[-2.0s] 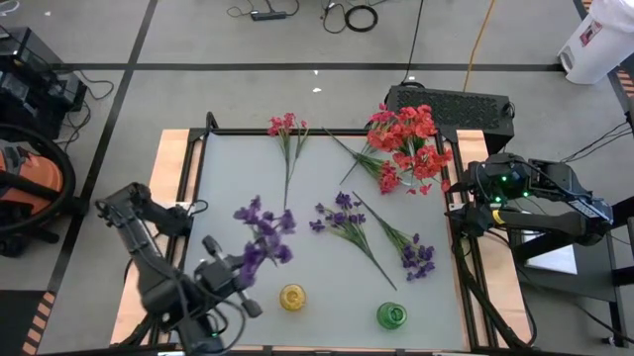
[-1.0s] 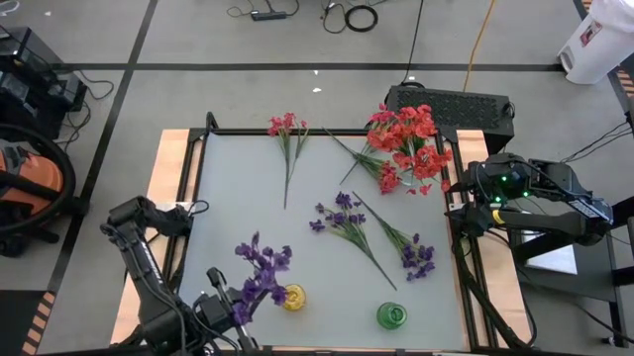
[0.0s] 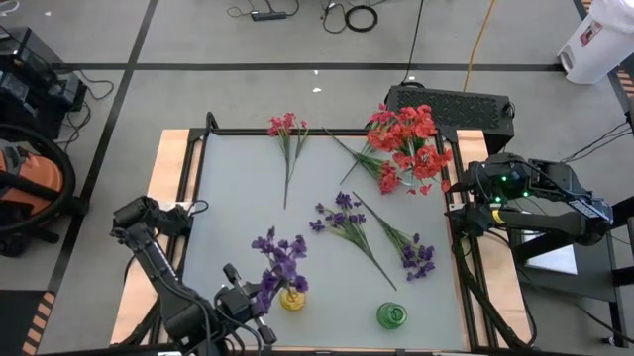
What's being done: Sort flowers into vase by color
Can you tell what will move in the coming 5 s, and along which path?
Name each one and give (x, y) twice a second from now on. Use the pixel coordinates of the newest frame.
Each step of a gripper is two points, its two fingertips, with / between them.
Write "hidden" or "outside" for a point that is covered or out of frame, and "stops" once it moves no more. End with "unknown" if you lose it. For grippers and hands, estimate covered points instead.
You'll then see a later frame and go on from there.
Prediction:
purple flower bunch: (281, 270) (289, 275) (308, 278) (323, 280) stops
robot's left gripper: (285, 278)/(285, 278) (291, 282)/(291, 282) (291, 283)/(298, 294) (289, 281)/(296, 294) (287, 250)/(297, 261) (298, 211)/(309, 221) (310, 196)/(320, 206) stops
robot's right gripper: (444, 214)/(445, 193) (444, 214)/(445, 193) (444, 214)/(445, 193) (444, 214)/(445, 193) (444, 214)/(445, 193) (444, 214)/(445, 193) (444, 214)/(445, 193) (445, 215)/(444, 191) (435, 205)/(437, 187) (442, 221)/(441, 204) (444, 223)/(444, 207)

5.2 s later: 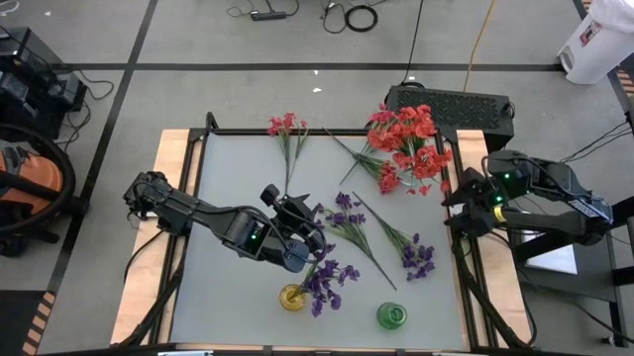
robot's right gripper: (443, 224)/(441, 207) (430, 226)/(428, 207) (424, 239)/(422, 219) (420, 246)/(420, 224) (414, 247)/(417, 224) (410, 243)/(413, 220) (408, 244)/(411, 220) (405, 243)/(408, 220) (400, 239)/(409, 219) (396, 243)/(404, 221) (394, 244)/(402, 222)

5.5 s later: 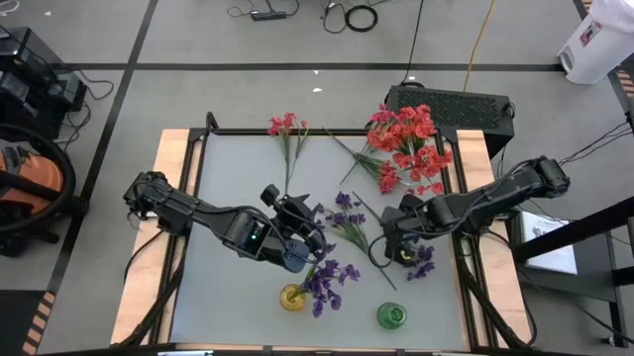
robot's right gripper: (386, 242)/(394, 220) (386, 237)/(395, 217) (391, 240)/(402, 221) (390, 245)/(400, 226) (391, 248)/(401, 230) (395, 248)/(404, 230) (395, 252)/(404, 233) (396, 254)/(405, 235) (395, 251)/(400, 241) (397, 246)/(397, 246) (401, 246)/(401, 246)

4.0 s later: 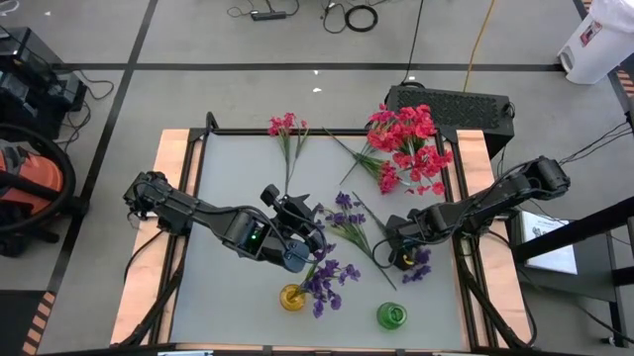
purple flower bunch: (400, 245) (402, 246) (403, 246) (410, 247) (411, 249) (407, 252) (407, 251) (409, 250) (413, 248) (417, 247) (418, 245)
robot's right gripper: (395, 251)/(400, 241) (397, 246)/(397, 246) (401, 246)/(401, 246) (411, 245)/(411, 245) (412, 245)/(412, 242) (405, 249)/(409, 238) (402, 254)/(406, 240) (404, 252)/(406, 245) (409, 248)/(409, 248) (413, 245)/(413, 245) (416, 243)/(416, 242)

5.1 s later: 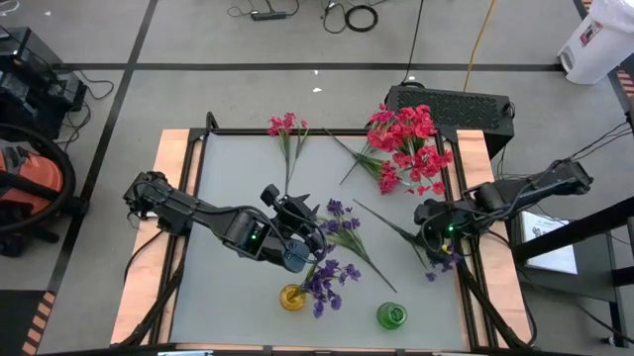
purple flower bunch: (418, 244) (407, 244) (400, 243) (394, 242) (386, 233) (382, 221) (380, 210) (379, 208) (380, 211) (378, 216) (377, 218)
robot's left gripper: (310, 194)/(319, 204) (310, 194)/(319, 204) (310, 192)/(320, 202) (327, 204)/(331, 217) (331, 175)/(330, 186) (338, 167)/(332, 172) (356, 170)/(348, 173) (368, 177)/(360, 179) (374, 195)/(366, 195) stops
robot's right gripper: (415, 243)/(415, 242) (406, 244)/(406, 244) (397, 245)/(397, 244) (392, 245)/(392, 245) (386, 237)/(386, 237) (377, 220)/(377, 219) (377, 215)/(376, 215) (376, 214)/(376, 214) (376, 215)/(376, 215) (373, 224)/(373, 224) (373, 224)/(373, 224)

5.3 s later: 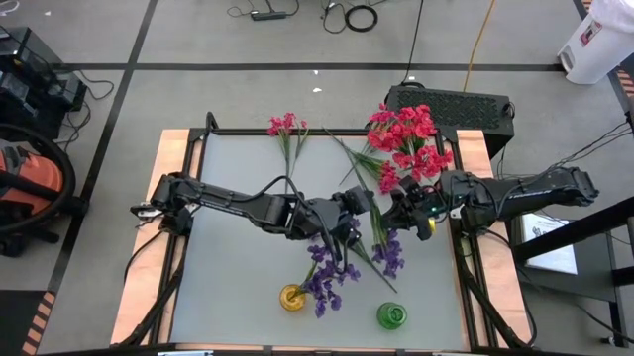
purple flower bunch: (377, 219) (382, 213) (365, 188) (324, 158) (234, 129) (228, 160) (243, 202) (256, 231) (267, 246) (278, 254) (285, 259)
robot's left gripper: (372, 191)/(372, 191) (363, 184)/(363, 184) (337, 165)/(337, 165) (286, 140)/(286, 140) (214, 130)/(215, 131) (227, 166)/(228, 167) (251, 212)/(251, 212) (272, 248)/(272, 248) (283, 264)/(283, 265) (287, 271)/(288, 272) (298, 284)/(298, 285)
robot's right gripper: (374, 224)/(374, 224) (388, 221)/(383, 216) (411, 219)/(403, 210) (409, 223)/(403, 213) (408, 224)/(402, 215) (408, 230)/(403, 221) (412, 238)/(405, 228) stops

